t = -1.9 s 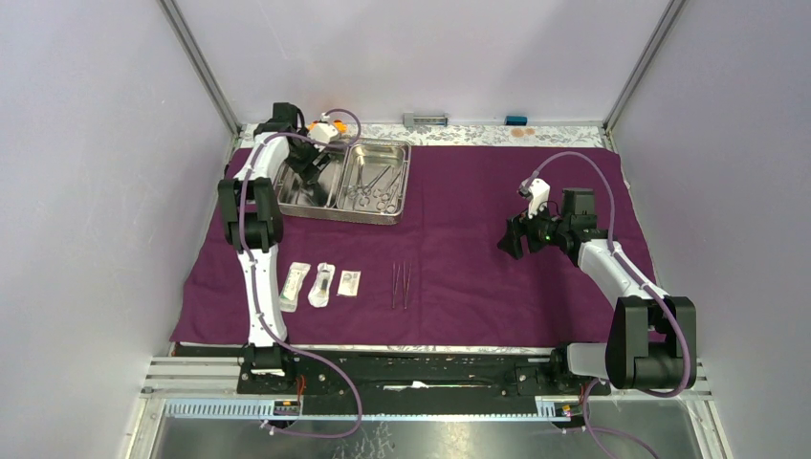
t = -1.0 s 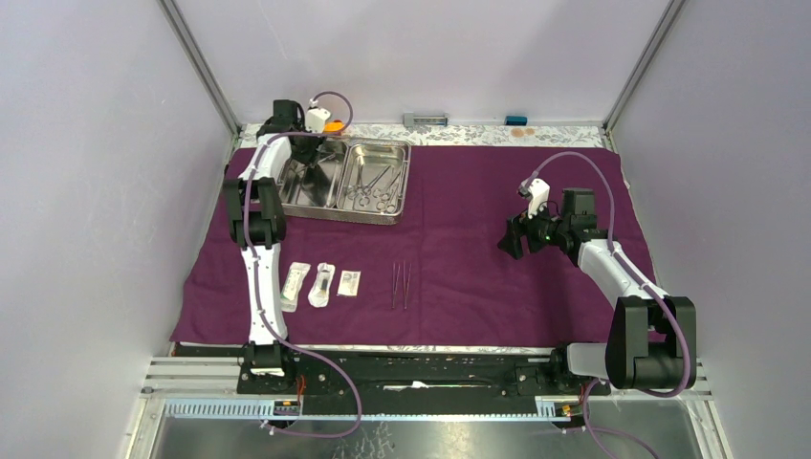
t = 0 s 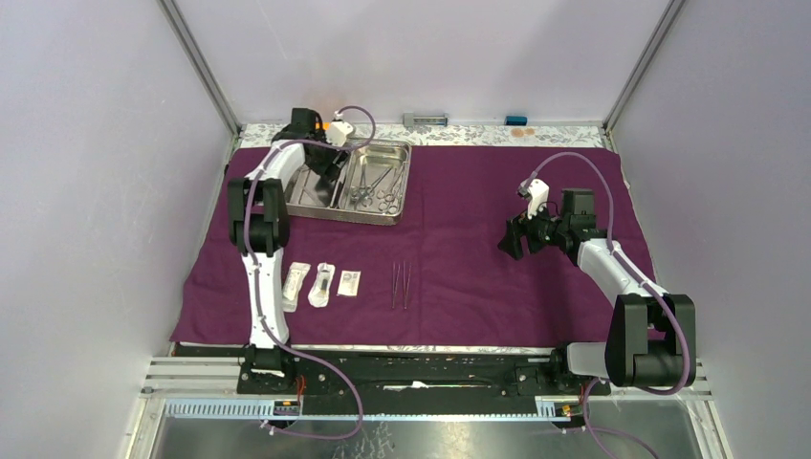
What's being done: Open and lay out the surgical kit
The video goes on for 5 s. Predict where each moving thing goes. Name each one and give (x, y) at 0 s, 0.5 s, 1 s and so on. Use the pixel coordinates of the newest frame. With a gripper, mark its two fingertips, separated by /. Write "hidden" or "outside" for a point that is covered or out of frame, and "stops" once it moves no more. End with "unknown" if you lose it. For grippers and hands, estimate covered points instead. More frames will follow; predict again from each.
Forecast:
robot's left gripper: (324, 165)/(338, 177) (318, 183)/(328, 204) (330, 196)/(336, 218) (334, 200)/(336, 225) (327, 199)/(331, 220) (320, 184)/(324, 198) (308, 179)/(315, 198) (295, 187)/(299, 210) (292, 188)/(296, 210) (290, 185)/(292, 209) (287, 185)/(287, 207)

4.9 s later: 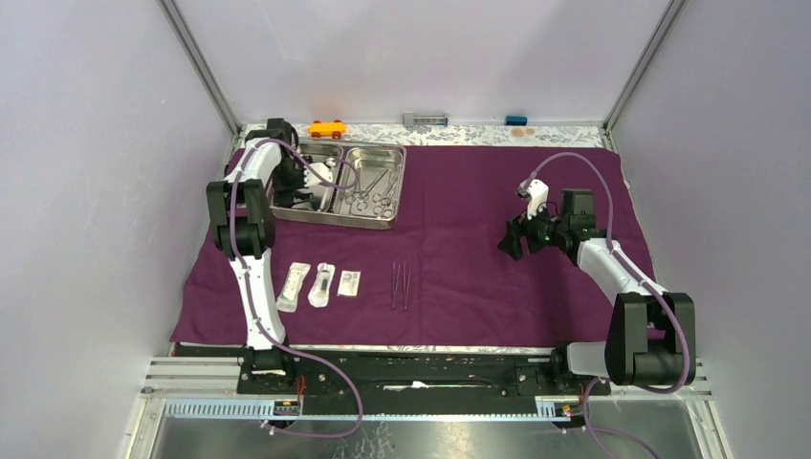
robot's left gripper: (288, 185)/(289, 208) (283, 189)/(283, 203) (284, 188)/(284, 192) (288, 173)/(289, 177) (293, 158)/(297, 168) (308, 202)/(309, 205) (313, 204)/(313, 206) (309, 205)/(309, 206) (306, 203)/(307, 204) (308, 188)/(309, 189) (305, 172)/(307, 174)

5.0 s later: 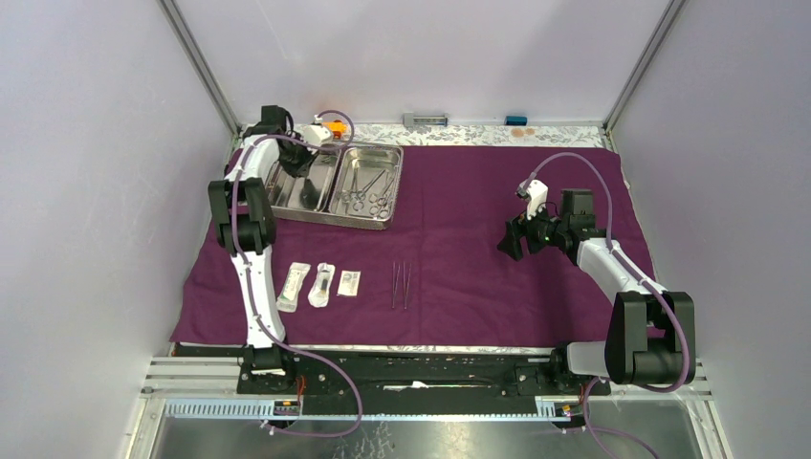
thin metal tweezers: (290, 193) (290, 193) (291, 193) (299, 197) (308, 200) (308, 199) (308, 198) (307, 198) (305, 198) (300, 192) (296, 181)
robot's left gripper: (306, 173)/(307, 175) (303, 179)/(307, 185) (321, 210)/(321, 211) (324, 216)/(324, 216) (325, 208)/(325, 208) (320, 180)/(320, 181) (310, 176)/(316, 188) (312, 185)/(319, 197) (314, 192)/(316, 196) (315, 187)/(315, 187) (314, 164)/(314, 164)

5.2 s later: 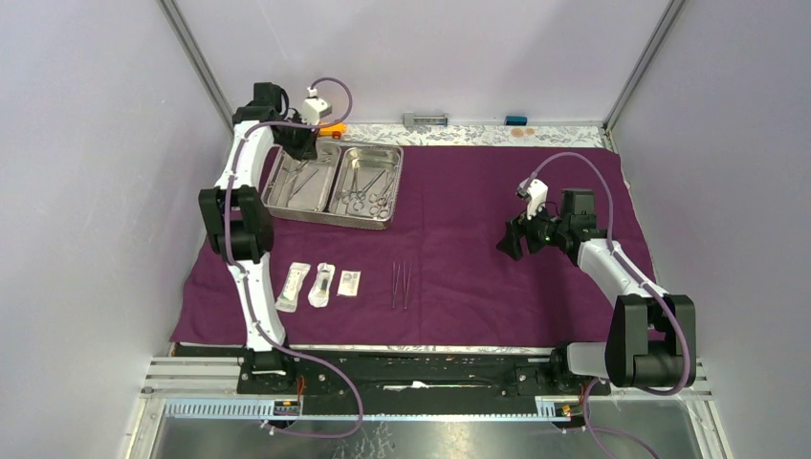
thin metal tweezers: (294, 175) (359, 193) (400, 223) (406, 235) (409, 258) (417, 273) (421, 280) (418, 278) (400, 278) (380, 283) (383, 284)
robot's left gripper: (316, 157)/(316, 157) (375, 170)/(375, 170) (416, 213)/(416, 213) (425, 218)/(425, 218) (417, 238)/(417, 238) (428, 253)/(428, 253) (425, 260)/(425, 260) (421, 262)/(421, 262) (407, 247)/(407, 247) (384, 262)/(384, 262) (388, 263)/(388, 263)
robot's right gripper: (496, 246)/(516, 231) (466, 223)/(479, 208) (440, 199)/(451, 195) (435, 206)/(446, 205) (460, 207)/(475, 205) (485, 207)/(503, 202) (486, 211)/(504, 207) (486, 212)/(504, 208) (487, 212)/(506, 207) (494, 210)/(514, 205) (494, 210)/(514, 206)

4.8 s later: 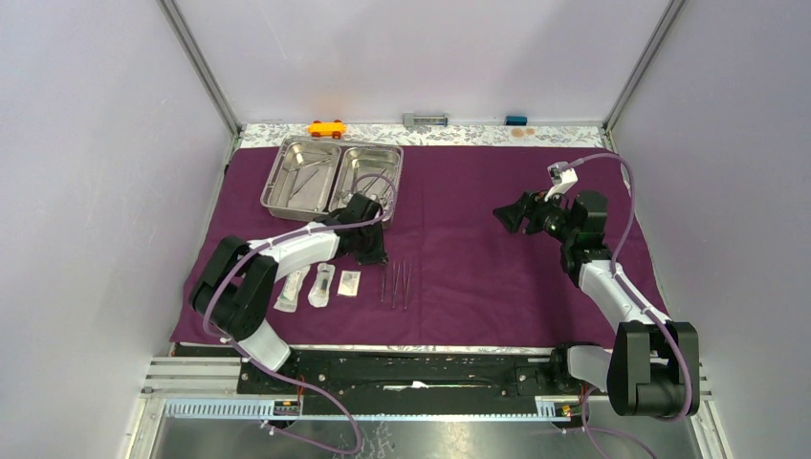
robot's left gripper: (386, 262)/(386, 262) (387, 267)/(387, 267) (386, 268)/(388, 268) (386, 269)/(389, 268) (386, 268)/(391, 267) (386, 268)/(389, 268) (384, 270)/(386, 269) (382, 269)/(386, 269) (380, 269)/(387, 268) (375, 268)/(391, 265) (367, 260)/(398, 254)

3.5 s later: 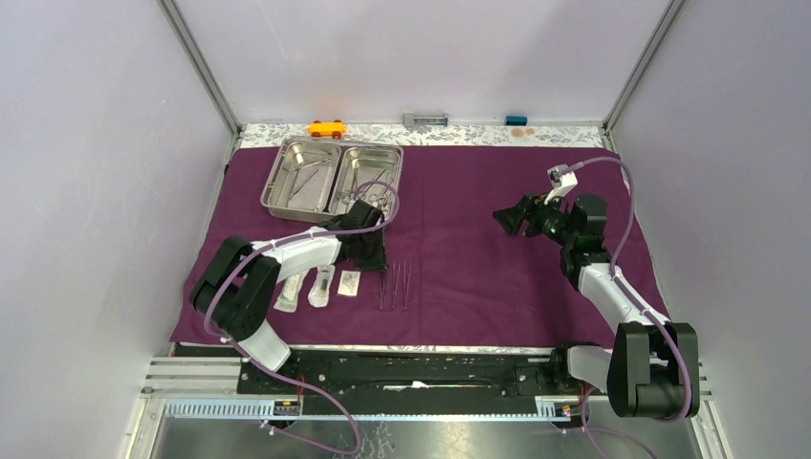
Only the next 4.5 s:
robot's left gripper: (382, 269)/(386, 269) (380, 269)/(387, 268) (373, 267)/(394, 264) (367, 259)/(398, 254) (348, 203)/(381, 199) (315, 167)/(352, 176) (322, 162)/(357, 172) (316, 147)/(352, 157) (296, 144)/(331, 151) (295, 145)/(314, 150)
robot's right gripper: (495, 212)/(515, 208) (495, 213)/(515, 208) (495, 212)/(515, 208) (496, 211)/(516, 206) (498, 209)/(519, 202) (495, 213)/(516, 197) (509, 274)/(527, 254) (524, 305)/(537, 281) (528, 312)/(540, 287) (502, 262)/(519, 241)

